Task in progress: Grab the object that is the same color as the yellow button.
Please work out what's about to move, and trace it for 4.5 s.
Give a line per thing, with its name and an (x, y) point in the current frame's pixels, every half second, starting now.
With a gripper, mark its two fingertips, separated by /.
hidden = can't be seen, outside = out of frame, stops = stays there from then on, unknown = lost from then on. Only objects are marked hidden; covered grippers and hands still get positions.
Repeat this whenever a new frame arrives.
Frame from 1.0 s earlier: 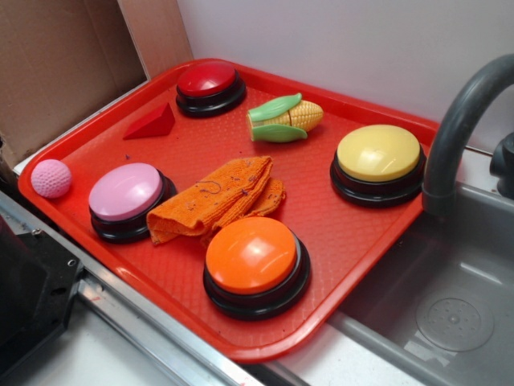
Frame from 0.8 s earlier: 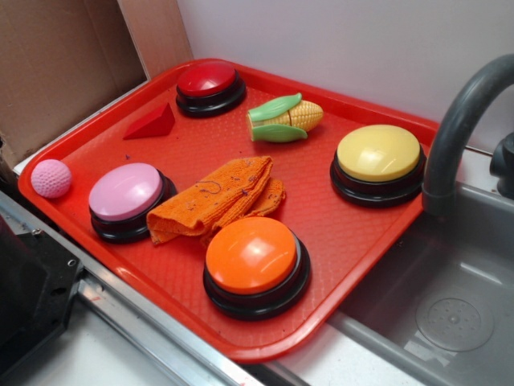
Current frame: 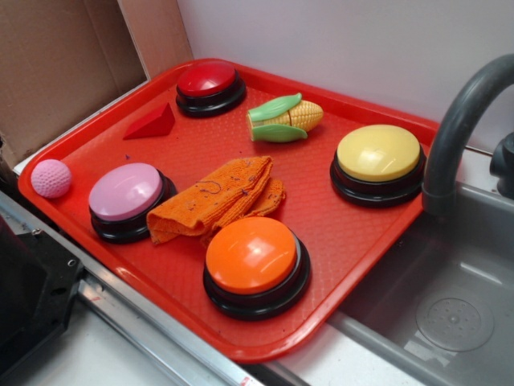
toy corn cob with green husk: (284, 119) (284, 119) (284, 119) (284, 119) (284, 119) (281, 119) (278, 118) (269, 105) (240, 37) hidden
robot's right gripper: outside outside (154, 14)/(202, 24) (169, 27)/(210, 37) (218, 80)/(255, 95) (258, 88)/(294, 110) (258, 108)/(290, 129) (259, 109)/(289, 128) (222, 35)/(262, 45) outside

